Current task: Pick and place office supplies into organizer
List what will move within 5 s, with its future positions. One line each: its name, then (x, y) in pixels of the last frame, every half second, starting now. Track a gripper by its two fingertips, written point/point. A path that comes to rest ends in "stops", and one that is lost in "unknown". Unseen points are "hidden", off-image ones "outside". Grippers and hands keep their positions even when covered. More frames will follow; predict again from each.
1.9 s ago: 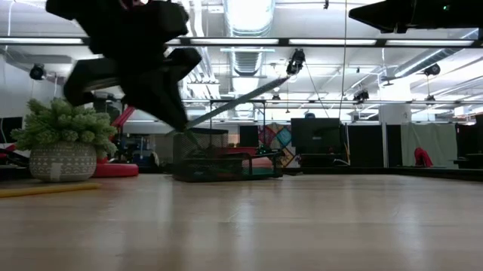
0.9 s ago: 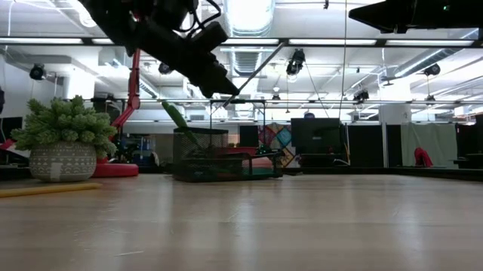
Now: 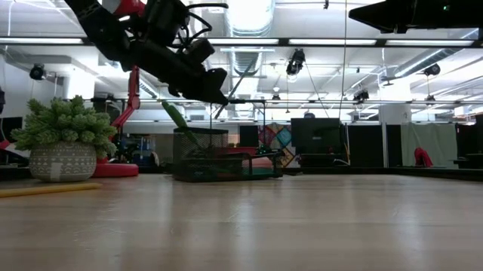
translucent teal ruler: (235, 89) (231, 94) (228, 99) (229, 99) (230, 100) (226, 114) (220, 131) (218, 138) stops
robot's left gripper: (224, 96)/(224, 96) (219, 99)/(219, 99) (214, 113)/(214, 113) (218, 111)/(218, 111) (217, 113)/(217, 113) (217, 113)/(217, 113) (216, 112)/(219, 113) (215, 112)/(219, 113) (224, 98)/(227, 98) (232, 47)/(232, 44) (200, 35)/(197, 27)

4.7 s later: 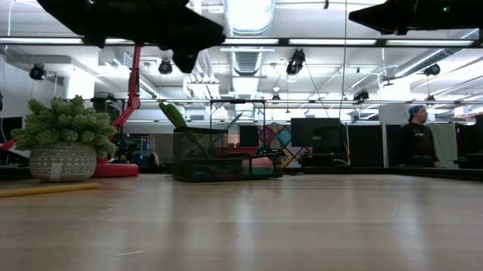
yellow pencil: (38, 190) (38, 190) (38, 190) (38, 190) (38, 190) (38, 190) (38, 190) (38, 190) (46, 181) (66, 158) (86, 135)
robot's left gripper: (221, 27)/(219, 21) (187, 46)/(185, 37) (135, 92)/(136, 82) (76, 132)/(81, 125) (26, 163)/(30, 162) (25, 165)/(26, 163) (29, 174)/(31, 173) (21, 201)/(22, 202) (10, 217)/(10, 218) (27, 186)/(27, 186) (112, 118)/(112, 118)
robot's right gripper: (348, 18)/(348, 18) (348, 17)/(348, 18) (348, 17)/(348, 17) (349, 5)/(349, 5) stops

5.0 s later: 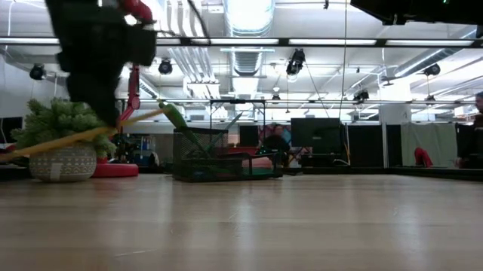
yellow pencil: (86, 135) (182, 97) (238, 77) (227, 89) (216, 106) (213, 128) (214, 139) stops
robot's left gripper: (112, 118)/(112, 118) (222, 73)/(222, 73) (239, 62)/(239, 62) (228, 75)/(228, 75) (216, 99)/(216, 99) (210, 107)/(213, 107) (240, 66)/(241, 64) (204, 39)/(204, 39) (141, 47)/(141, 47) (117, 42)/(117, 42) (119, 60)/(119, 60)
robot's right gripper: (350, 2)/(350, 3) (350, 2)/(350, 3) (350, 2)/(350, 3) (350, 2)/(350, 3) (350, 2)/(350, 3) (350, 2)/(350, 3) (350, 2)/(350, 3) (350, 3)/(349, 3) (350, 3)/(349, 3) outside (341, 47)/(341, 48)

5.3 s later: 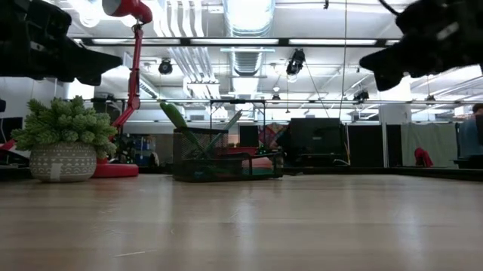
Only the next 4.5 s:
robot's right gripper: (355, 65)/(355, 66) (379, 67)/(379, 67) (382, 72)/(382, 72) stops

